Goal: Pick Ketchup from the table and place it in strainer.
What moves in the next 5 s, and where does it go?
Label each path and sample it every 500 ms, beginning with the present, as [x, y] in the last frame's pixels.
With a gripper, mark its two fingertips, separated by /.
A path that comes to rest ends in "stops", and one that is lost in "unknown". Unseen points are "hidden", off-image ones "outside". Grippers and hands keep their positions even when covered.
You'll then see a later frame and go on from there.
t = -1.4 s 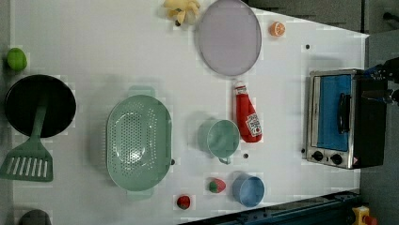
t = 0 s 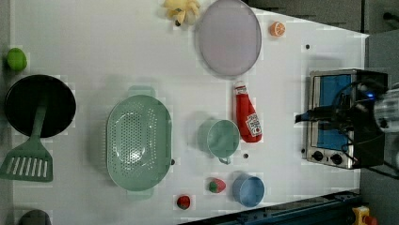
red ketchup bottle: [247, 115] [247, 115] [248, 115] [249, 115] [251, 114] [261, 111] [294, 105] [261, 111] [213, 123] [166, 135] [139, 142]
black robot gripper: [295, 119]/[314, 119] [279, 122]/[298, 122] [264, 125]/[282, 125] [251, 128]/[267, 127] [241, 130]/[256, 129] [247, 129]/[263, 128] [274, 126]/[291, 126] [236, 136]/[256, 136] [195, 145]/[215, 145] [154, 155]/[174, 153] [143, 153]/[165, 152]

